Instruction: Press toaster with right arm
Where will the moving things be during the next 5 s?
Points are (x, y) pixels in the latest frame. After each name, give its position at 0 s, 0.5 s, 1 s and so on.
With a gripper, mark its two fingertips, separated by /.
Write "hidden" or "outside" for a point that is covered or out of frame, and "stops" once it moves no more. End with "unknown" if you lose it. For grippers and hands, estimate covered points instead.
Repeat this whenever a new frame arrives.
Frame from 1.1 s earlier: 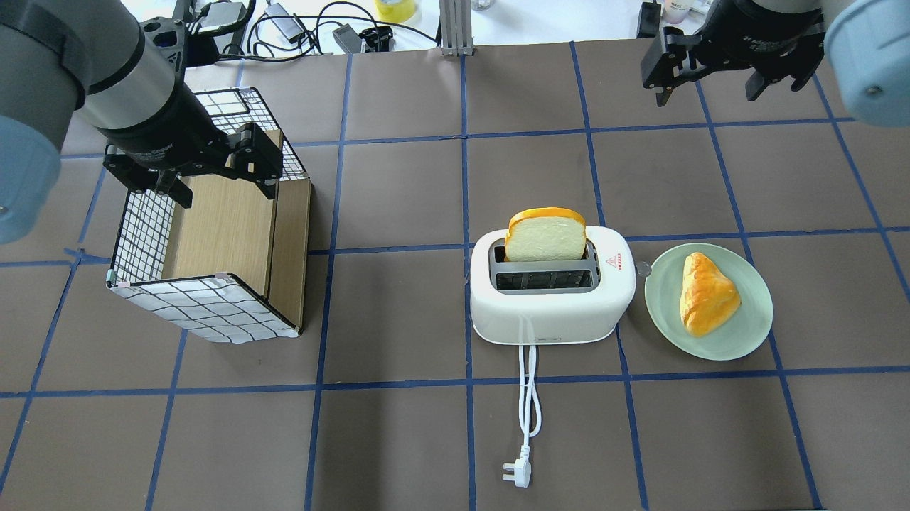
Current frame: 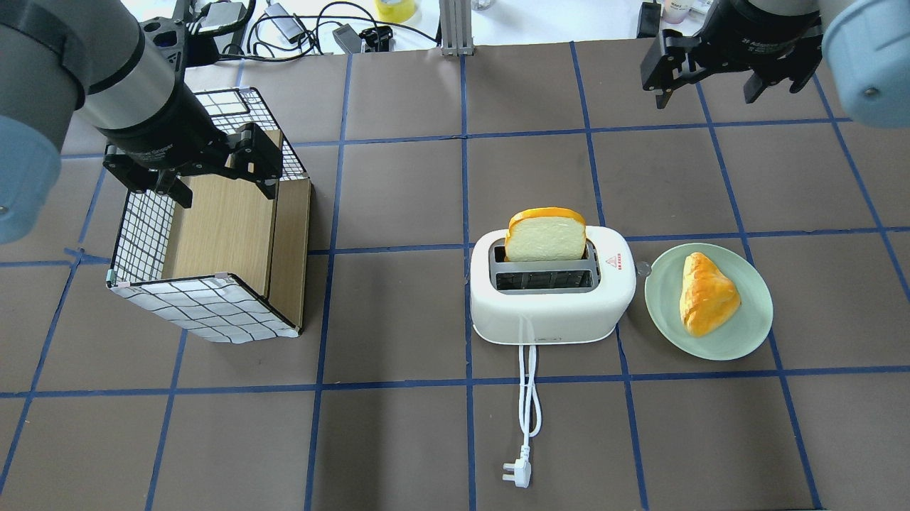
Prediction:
robot's right gripper: (661, 110)/(737, 105) (679, 168)/(703, 166) (676, 225)/(676, 225) (671, 256)/(672, 256) (657, 265)/(657, 265) (645, 262)/(645, 262) (649, 263)/(649, 263) (646, 270)/(646, 270) (643, 276)/(643, 276) stops

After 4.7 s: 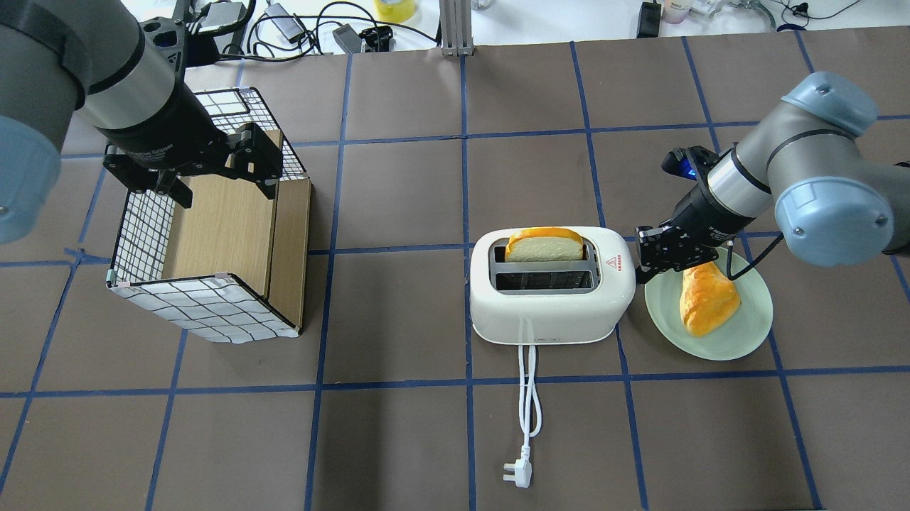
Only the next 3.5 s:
robot's right gripper: (639, 279)/(639, 279) (638, 281)/(638, 281) (637, 283)/(637, 283) (651, 262)/(651, 262) (703, 215)/(703, 215) (726, 157)/(737, 157) (644, 114)/(715, 112) (629, 111)/(713, 108)

